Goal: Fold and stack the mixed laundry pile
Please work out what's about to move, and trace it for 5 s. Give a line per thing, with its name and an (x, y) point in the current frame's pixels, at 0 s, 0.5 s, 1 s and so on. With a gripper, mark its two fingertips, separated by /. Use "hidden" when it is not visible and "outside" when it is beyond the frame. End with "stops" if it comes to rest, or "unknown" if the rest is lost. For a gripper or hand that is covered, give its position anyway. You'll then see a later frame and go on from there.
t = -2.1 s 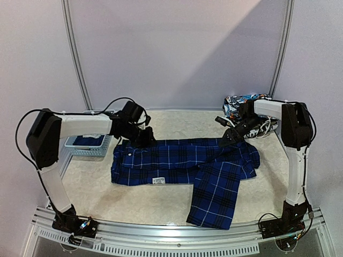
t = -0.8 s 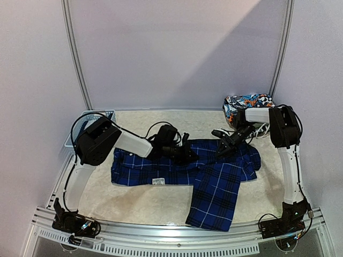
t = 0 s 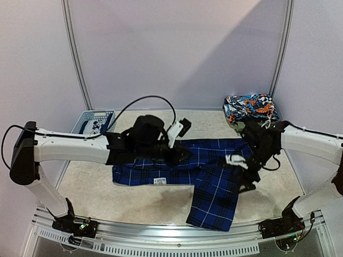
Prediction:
blue plaid shirt: (192, 172) (192, 172) (190, 168) (188, 164) (187, 162) stops
robot's left gripper: (189, 151)/(192, 154) (172, 185)/(176, 189) (172, 181)/(176, 185) (175, 174)/(179, 180) (205, 168)/(208, 176) (202, 164)/(205, 171) (210, 167)/(213, 173) (210, 172)/(214, 179) (208, 165)/(211, 171) (210, 170)/(210, 171) (200, 146)/(200, 146)
robot's right gripper: (234, 193)/(231, 178) (236, 227)/(225, 212) (223, 213)/(223, 212) (219, 151)/(219, 150) (218, 144)/(223, 140) (236, 136)/(241, 133) (236, 136)/(242, 133) (236, 137)/(241, 133) (236, 137)/(241, 134) (236, 137)/(241, 134) (238, 137)/(244, 134)

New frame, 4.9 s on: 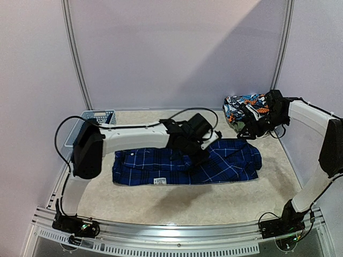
blue plaid shirt: (187, 162) (187, 155) (185, 152) (187, 152) (189, 148) (189, 151) (188, 157) stops
robot's left gripper: (203, 155)/(203, 155) (178, 101)/(178, 101) (157, 86)/(157, 86) (175, 87)/(175, 87) (193, 64)/(193, 64) (202, 54)/(202, 54) (205, 104)/(205, 104) (195, 153)/(195, 153) (162, 143)/(162, 143) (150, 138)/(150, 138) (159, 114)/(159, 114)
robot's right gripper: (238, 137)/(243, 134) (240, 143)/(245, 139) (242, 149)/(246, 146) (240, 155)/(244, 152) (239, 156)/(242, 153) (237, 158)/(241, 155) (241, 155)/(244, 151) (242, 154)/(245, 150) (240, 156)/(243, 153) (237, 155)/(240, 152) (236, 154)/(239, 151)

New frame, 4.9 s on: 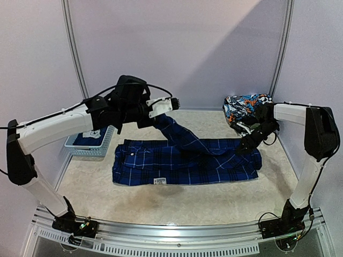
robot's left gripper: (160, 110)/(160, 110) (142, 146)/(142, 147) (125, 123)/(137, 132) (122, 165)/(134, 162) (129, 170)/(137, 166) (139, 166)/(139, 166) (143, 138)/(143, 138) (139, 150)/(139, 150) (125, 153)/(132, 151) (127, 169)/(133, 168) (122, 179)/(126, 178)
robot's right gripper: (236, 154)/(239, 151) (235, 153)/(239, 151) (235, 152)/(239, 149) (237, 133)/(246, 128) (233, 137)/(241, 135) (234, 139)/(241, 137) (239, 153)/(244, 145) (240, 156)/(243, 145) (241, 159)/(245, 148) (243, 163)/(246, 153) (244, 170)/(248, 159)

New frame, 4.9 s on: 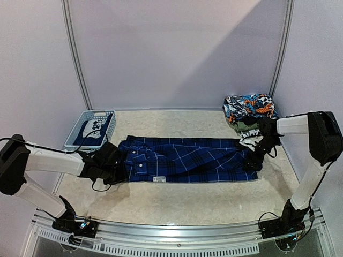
robot's left gripper: (123, 178)/(128, 177) (132, 156)/(140, 154) (138, 170)/(145, 168) (140, 171)/(145, 169) (145, 159)/(145, 159) (140, 144)/(140, 144) (145, 124)/(145, 124) (144, 120)/(144, 120) (142, 131)/(142, 131) (140, 134)/(140, 134) (133, 158)/(133, 158)
robot's right gripper: (244, 170)/(248, 159) (245, 169)/(250, 159) (246, 169)/(251, 159) (246, 169)/(251, 159) (244, 159)/(248, 147) (236, 155)/(236, 144) (235, 153)/(235, 148) (238, 150)/(238, 149) (239, 156)/(240, 155) (238, 145)/(240, 137) (234, 141)/(237, 132)

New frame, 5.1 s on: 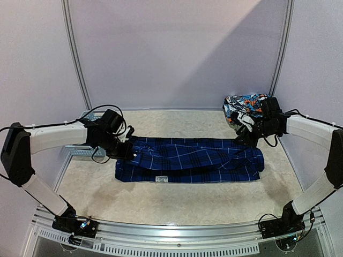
robot's left gripper: (133, 158)/(133, 158) (129, 165)/(132, 166) (142, 140)/(148, 140) (160, 157)/(163, 156) (154, 162)/(158, 162) (196, 137)/(199, 136) (213, 144)/(219, 145) (203, 154)/(207, 161) (207, 160)/(210, 169) (206, 161)/(207, 166) (209, 159)/(210, 164)
robot's right gripper: (234, 142)/(237, 133) (232, 145)/(238, 132) (219, 135)/(227, 132) (210, 152)/(216, 158) (212, 151)/(219, 156) (227, 128)/(233, 132) (235, 136)/(245, 135) (243, 157)/(250, 147) (245, 161)/(250, 151) (245, 157)/(248, 153) (244, 160)/(248, 156)

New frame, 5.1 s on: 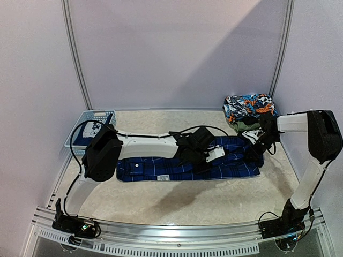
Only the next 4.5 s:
blue plaid shirt: (190, 158) (190, 158) (190, 158) (190, 158) (187, 157) (181, 156) (176, 154) (176, 154) (175, 153) (173, 152)
robot's left gripper: (209, 162)/(211, 168) (209, 149)/(214, 156) (179, 157)/(184, 156) (170, 161)/(175, 159) (154, 167)/(159, 165) (123, 177)/(131, 175) (128, 158)/(135, 167) (129, 178)/(132, 187) (137, 189)/(137, 189) (135, 189)/(137, 198)
robot's right gripper: (245, 160)/(250, 155) (232, 136)/(234, 134) (209, 154)/(210, 156) (209, 162)/(211, 164) (210, 161)/(212, 164) (195, 156)/(198, 158) (201, 152)/(208, 152) (226, 139)/(238, 134) (228, 151)/(239, 143) (221, 159)/(231, 150)

